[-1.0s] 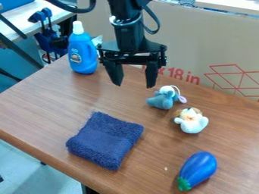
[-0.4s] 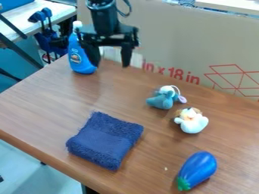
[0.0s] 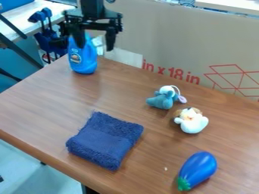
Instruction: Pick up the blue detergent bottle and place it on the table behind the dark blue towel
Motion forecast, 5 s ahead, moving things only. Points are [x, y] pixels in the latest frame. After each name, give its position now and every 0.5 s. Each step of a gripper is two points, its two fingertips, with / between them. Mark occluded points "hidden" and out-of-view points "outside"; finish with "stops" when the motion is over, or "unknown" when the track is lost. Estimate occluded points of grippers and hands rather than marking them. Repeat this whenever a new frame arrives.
blue detergent bottle: [82, 51] [82, 51] [82, 51] [82, 51] [82, 51] [81, 51] [81, 51] [80, 53] [77, 56] [77, 60] [83, 66]
black robot gripper: [81, 48]/[110, 51] [53, 37]/[82, 34] [49, 29]/[74, 28] [56, 27]/[79, 26] [61, 32]/[83, 30] [65, 35]/[83, 32] [66, 36]/[81, 33] [63, 37]/[80, 34] [60, 40]/[78, 36] [58, 43]/[77, 39] [67, 49]/[84, 46]

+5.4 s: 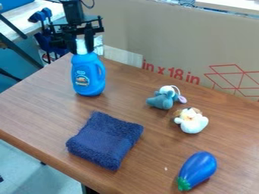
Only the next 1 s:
black robot gripper: [74, 54]/[90, 52] [73, 41]/[96, 36] [73, 33]/[100, 27]

